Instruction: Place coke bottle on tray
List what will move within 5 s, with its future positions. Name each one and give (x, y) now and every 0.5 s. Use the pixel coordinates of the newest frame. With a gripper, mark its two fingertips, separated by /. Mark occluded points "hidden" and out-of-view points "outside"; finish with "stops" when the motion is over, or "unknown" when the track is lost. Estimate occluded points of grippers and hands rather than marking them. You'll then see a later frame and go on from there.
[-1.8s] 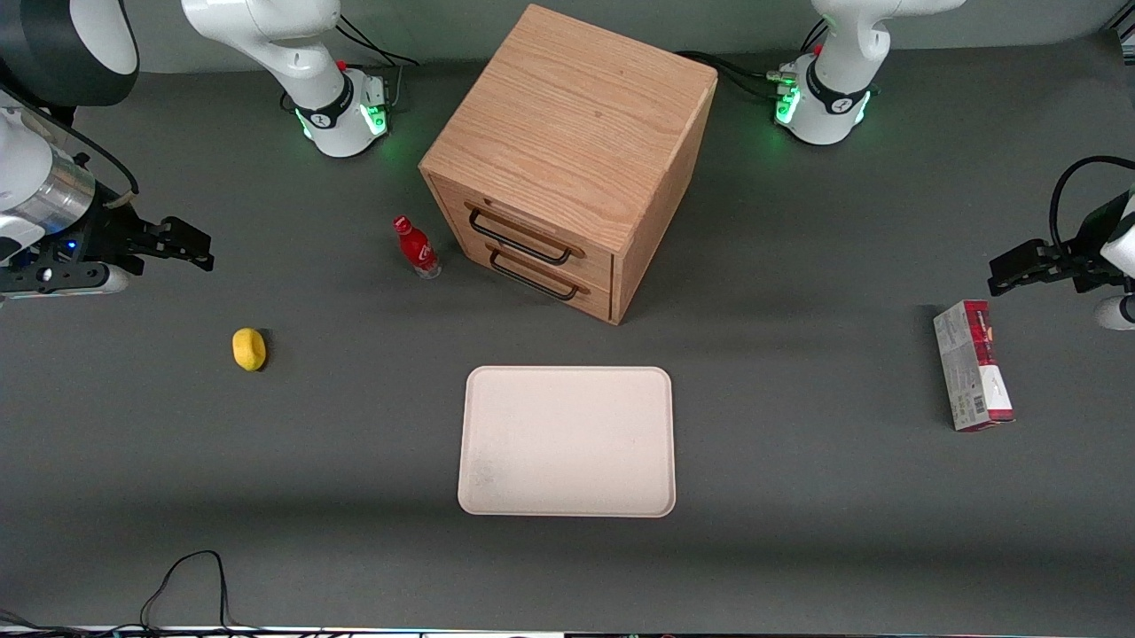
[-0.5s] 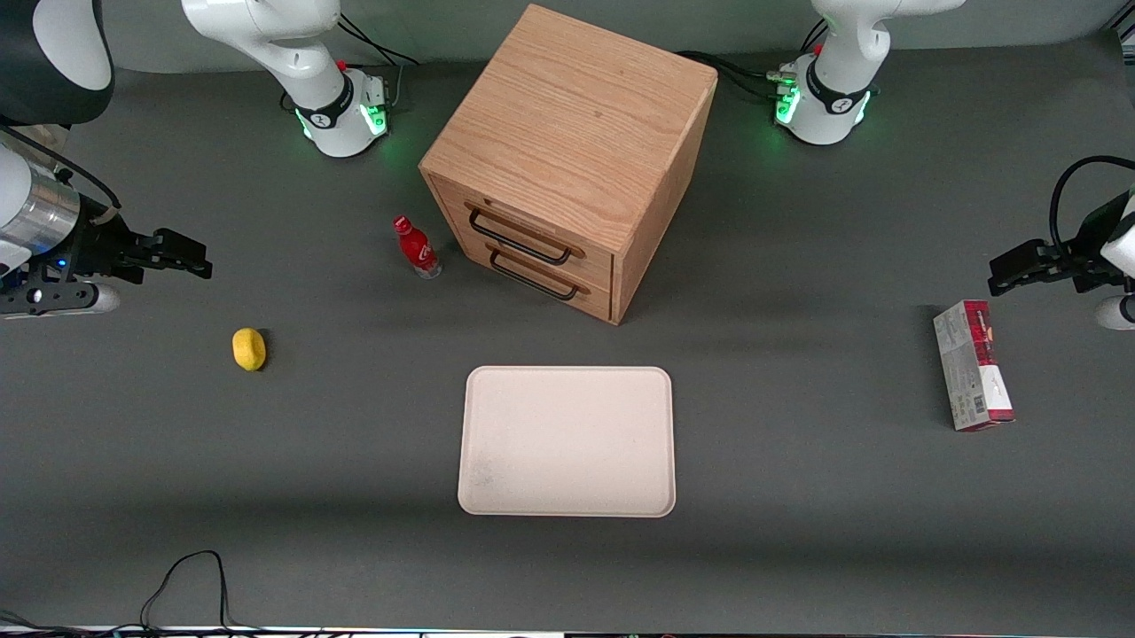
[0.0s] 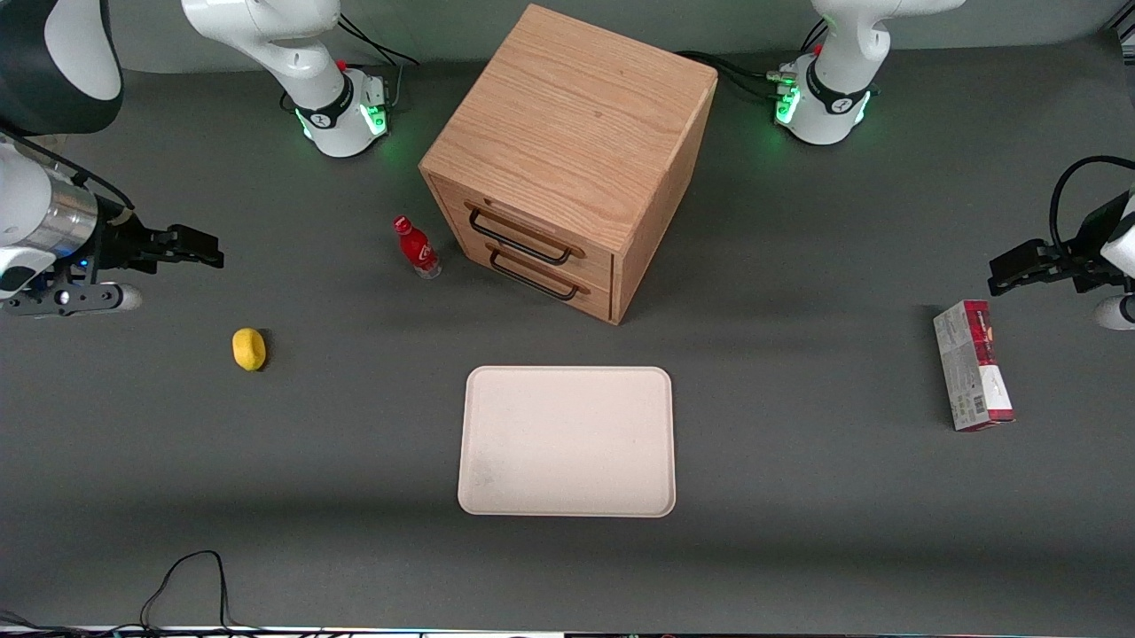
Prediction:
red coke bottle: (417, 248) (417, 248) (417, 248) (417, 248) (417, 248) (417, 248) (417, 248) (416, 248) (413, 252) (412, 287) (412, 340)
gripper: (159, 267)/(220, 262) (245, 221)/(308, 215) (330, 207)/(385, 207) (360, 223)/(411, 225) (373, 221)/(422, 223) (375, 221)/(422, 224) (376, 223)/(422, 225) (394, 225)/(410, 226) (394, 227)/(410, 228) (352, 220)/(370, 221) (300, 254)/(321, 256)

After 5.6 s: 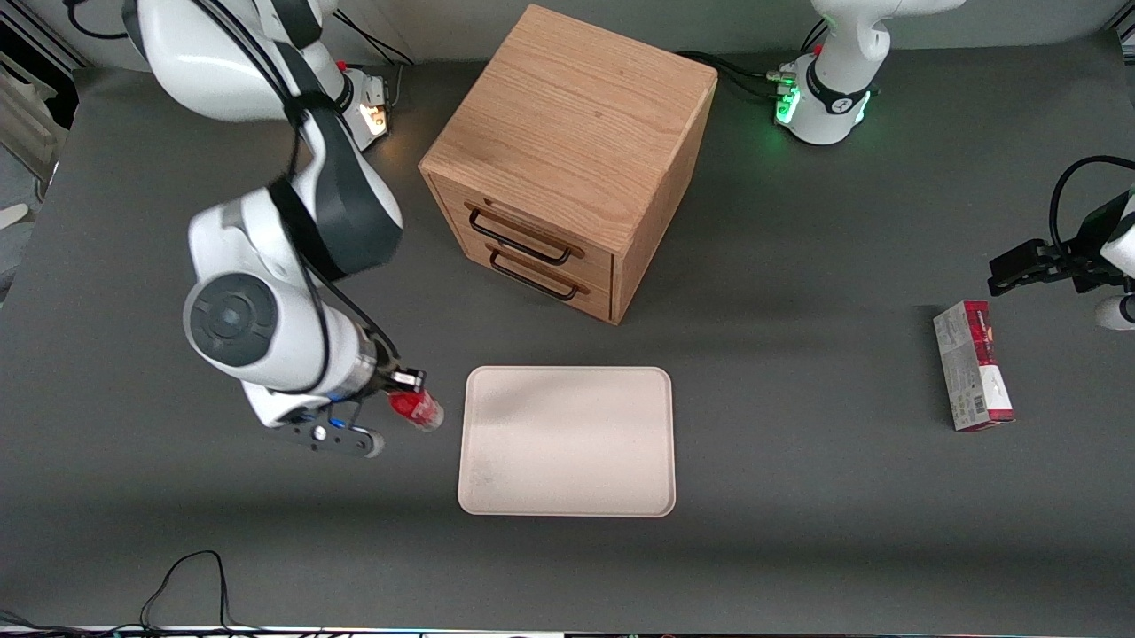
red coke bottle: (413, 408) (452, 448) (465, 470) (470, 472) stops
gripper: (386, 379)/(406, 383) (428, 422)/(447, 427) (441, 442)/(459, 447) (449, 443)/(466, 449) (451, 446)/(468, 451) (433, 441)/(481, 456) (432, 441)/(483, 458) (432, 441)/(483, 458) (421, 425)/(474, 438) (371, 378)/(434, 376) (254, 333)/(317, 326)

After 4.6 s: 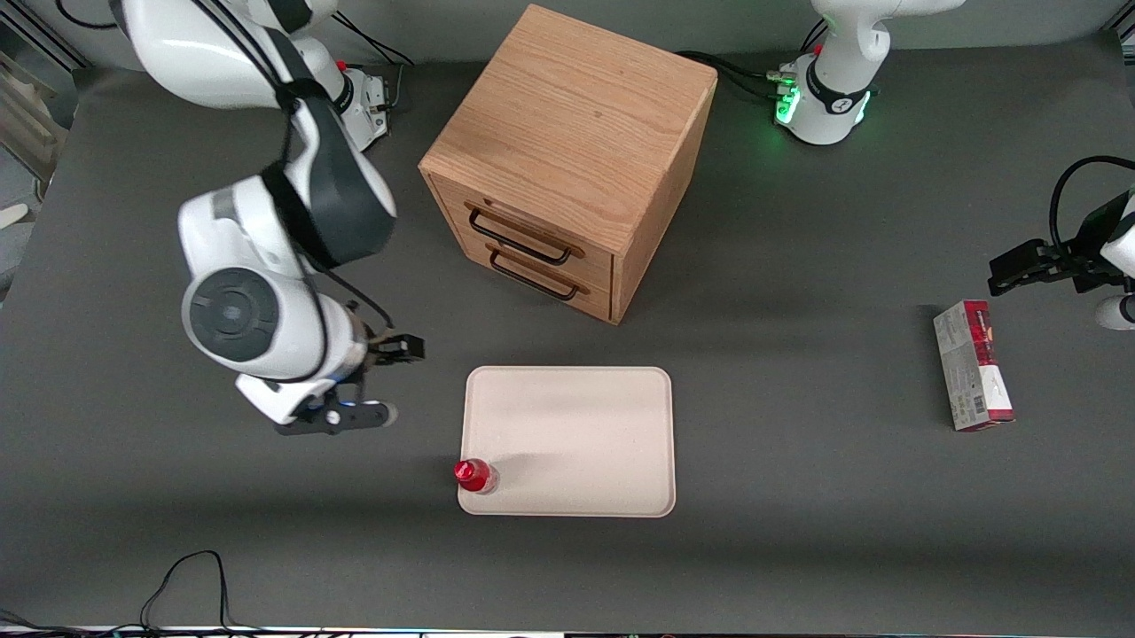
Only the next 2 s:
gripper: (348, 363)/(411, 358) (214, 316)/(277, 309) (171, 300)/(235, 294) (135, 291)/(196, 288) (140, 292)/(203, 286)

